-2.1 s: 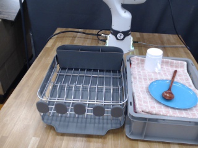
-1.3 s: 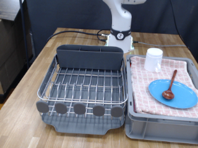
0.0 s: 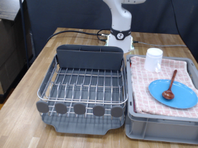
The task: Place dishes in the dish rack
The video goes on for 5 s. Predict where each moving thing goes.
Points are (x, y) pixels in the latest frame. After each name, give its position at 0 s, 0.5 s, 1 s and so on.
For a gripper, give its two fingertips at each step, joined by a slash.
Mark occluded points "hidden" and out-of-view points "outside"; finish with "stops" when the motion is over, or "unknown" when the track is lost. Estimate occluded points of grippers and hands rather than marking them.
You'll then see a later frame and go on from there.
brown wooden spoon: (170, 87) (170, 87) (170, 87) (170, 87) (170, 87) (170, 87) (170, 87) (170, 87) (172, 88) (175, 89) (177, 89)
gripper: outside (171, 7)/(197, 9) (172, 16)/outside (176, 40)/outside (174, 59)/outside (169, 70)/(192, 74) (169, 73)/(192, 77) (167, 80)/(189, 84) (165, 83)/(186, 88) (171, 84)/(182, 87) (177, 85)/(179, 85)

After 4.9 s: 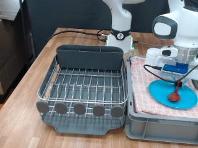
brown wooden spoon: (177, 89) (180, 85) (180, 73) (172, 67) (158, 58) (147, 49) (139, 40) (128, 32) (117, 29) (114, 30) (113, 31)
gripper: (176, 85)/(179, 86) (179, 82)/(181, 83) (181, 72)/(184, 72) (175, 67)/(177, 68) (161, 57)/(163, 58) (150, 45)/(151, 46) (145, 41)/(146, 42) (133, 33)/(133, 34) (121, 29)/(121, 30) (119, 30)/(119, 31) (118, 30)/(118, 31)

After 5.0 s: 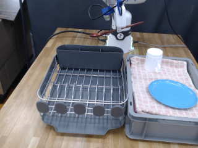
brown wooden spoon: (113, 31) (112, 32) (108, 36) (102, 39) (97, 44) (96, 53) (97, 55) stops
gripper: (118, 30)/(118, 31) (117, 31)/(117, 32) (112, 35)/(113, 35) (106, 38)/(106, 39) (102, 41)/(102, 42) (101, 40)/(102, 45) (107, 35)/(108, 42) (117, 23)/(123, 31) (119, 24)/(131, 31) (125, 29)/(143, 34) (132, 32)/(153, 37)

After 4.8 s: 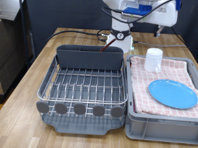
blue plate: (173, 94) (173, 94) (173, 94) (173, 94) (173, 94) (173, 94) (173, 94) (173, 94) (173, 94) (174, 94) (178, 96)
gripper: (132, 32)/(153, 36) (137, 31)/(158, 36) (149, 30)/(170, 36) (152, 41)/(175, 44) (150, 58)/(171, 61) (150, 64)/(171, 65) (149, 71)/(168, 72) (150, 76)/(170, 76) (149, 80)/(169, 81) (151, 83)/(168, 84) (157, 84)/(161, 84)

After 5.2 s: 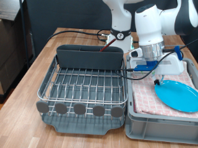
blue plate: (179, 96) (177, 96) (172, 93) (166, 85) (163, 75) (152, 64) (129, 53) (109, 44) (89, 41) (65, 38) (59, 39)
gripper: (158, 84)/(159, 84) (156, 84)/(157, 84) (154, 78)/(154, 78) (149, 69)/(150, 69) (147, 56)/(147, 56) (142, 49)/(143, 50) (118, 29)/(119, 29) (100, 22)/(101, 23) (82, 18)/(82, 18) (54, 15)/(55, 15) (53, 14)/(53, 15)

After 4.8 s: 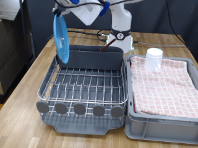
blue plate: (61, 39) (56, 39) (59, 49) (62, 60) (66, 68) (68, 72) (66, 76) (64, 78) stops
gripper: (54, 15)/(55, 15) (50, 15)/(51, 16) (51, 28)/(51, 28) (56, 40)/(57, 41) (61, 48)/(61, 48) (64, 52)/(64, 52) (62, 51)/(65, 54) (55, 44)/(71, 56) (50, 32)/(72, 46) (47, 24)/(71, 36) (55, 20)/(80, 31)

